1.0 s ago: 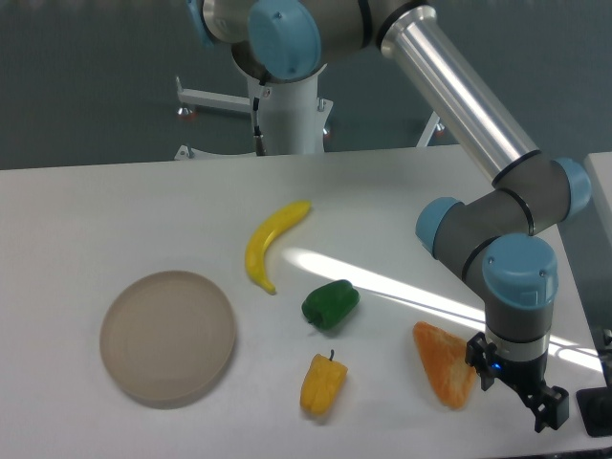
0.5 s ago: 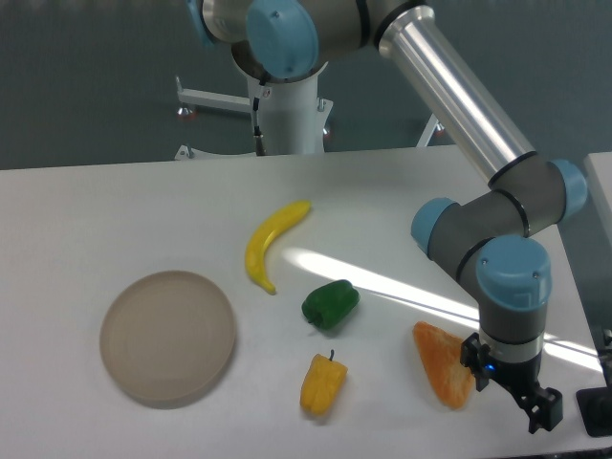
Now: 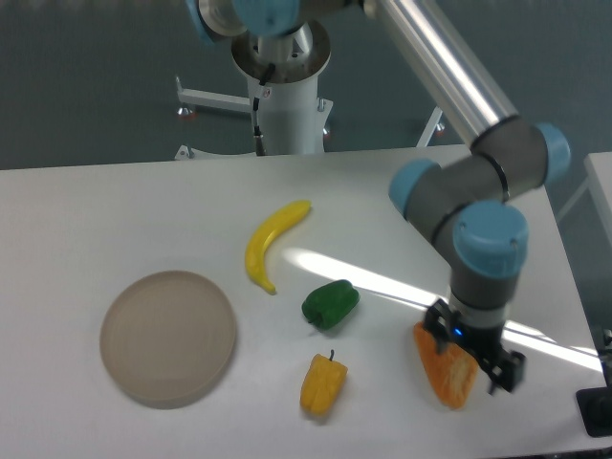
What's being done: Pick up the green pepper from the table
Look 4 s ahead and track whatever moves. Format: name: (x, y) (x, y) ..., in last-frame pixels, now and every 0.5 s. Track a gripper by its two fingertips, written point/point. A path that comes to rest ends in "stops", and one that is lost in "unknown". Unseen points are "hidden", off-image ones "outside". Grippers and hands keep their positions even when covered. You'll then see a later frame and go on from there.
green pepper: (330, 304) (330, 304) (330, 304) (330, 304) (329, 304) (328, 305) (338, 299) (351, 292) (361, 286)
gripper: (503, 392)/(454, 355) (407, 325)/(360, 292) (357, 312)/(317, 277) (357, 316)/(318, 282) (354, 317)/(316, 284) (352, 315)/(314, 282) (340, 310)/(324, 296) (358, 307)/(343, 294) (380, 285)/(362, 271)

